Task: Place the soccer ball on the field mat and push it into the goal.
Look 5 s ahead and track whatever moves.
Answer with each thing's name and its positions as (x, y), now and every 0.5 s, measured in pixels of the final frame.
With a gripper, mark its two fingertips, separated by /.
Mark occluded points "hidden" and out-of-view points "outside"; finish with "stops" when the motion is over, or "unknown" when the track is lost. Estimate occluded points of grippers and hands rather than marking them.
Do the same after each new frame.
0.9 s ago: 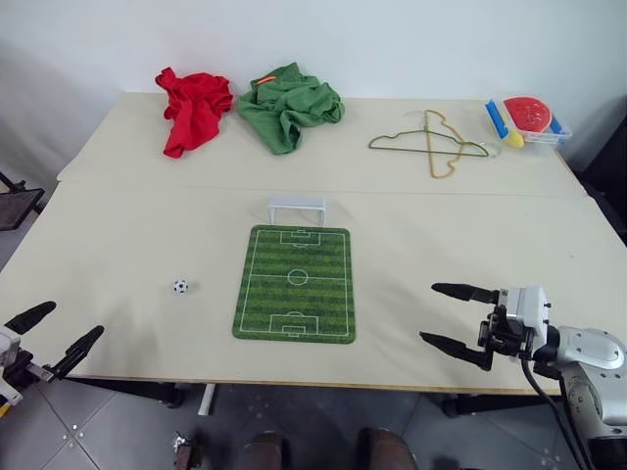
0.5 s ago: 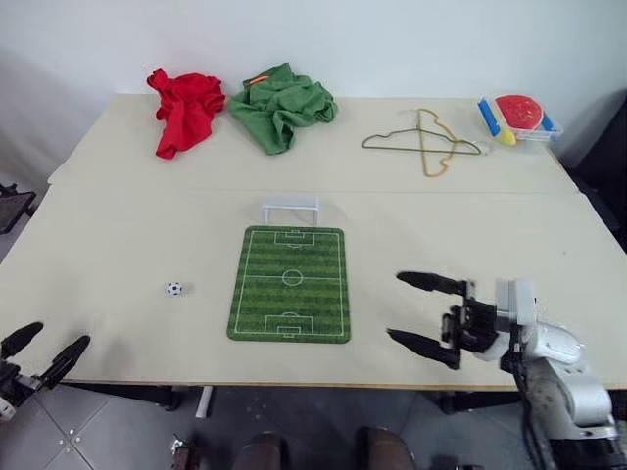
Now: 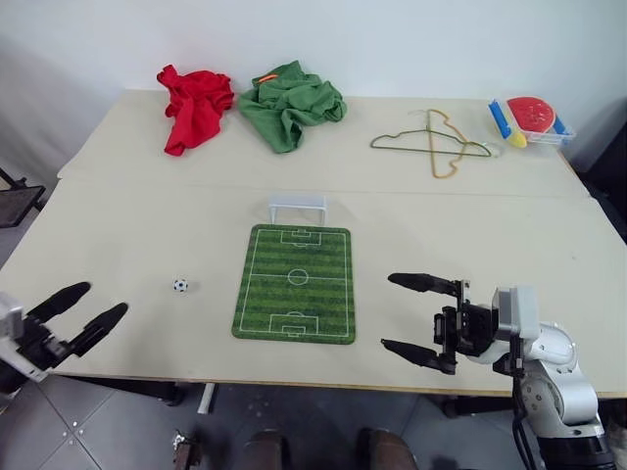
small soccer ball: (180, 285) (171, 290) (184, 284) (263, 289) (290, 315) (293, 317) (297, 314) (295, 314) (298, 314) hidden hidden
green soccer field mat: (297, 284) (289, 285) (292, 284) (292, 284) (297, 284) (298, 284) (298, 284) (294, 284) (298, 284) (299, 279) (302, 272)
left gripper: (90, 284)/(127, 305) (163, 271)/(192, 293) (185, 274)/(200, 286) (273, 280)/(277, 296) (300, 307)/(302, 325) (304, 308)/(304, 336) (305, 296)/(305, 342) (245, 311)/(247, 349) (263, 351)/(265, 364) (283, 325)/(285, 332) (277, 290)/(280, 296)
right gripper: (388, 277)/(381, 340) (386, 282)/(378, 342) (391, 273)/(380, 331) (413, 286)/(405, 345) (422, 303)/(413, 360) (422, 300)/(411, 356) (420, 299)/(408, 354) (422, 296)/(411, 351) (425, 301)/(417, 358) (428, 299)/(417, 354) (435, 286)/(414, 335)

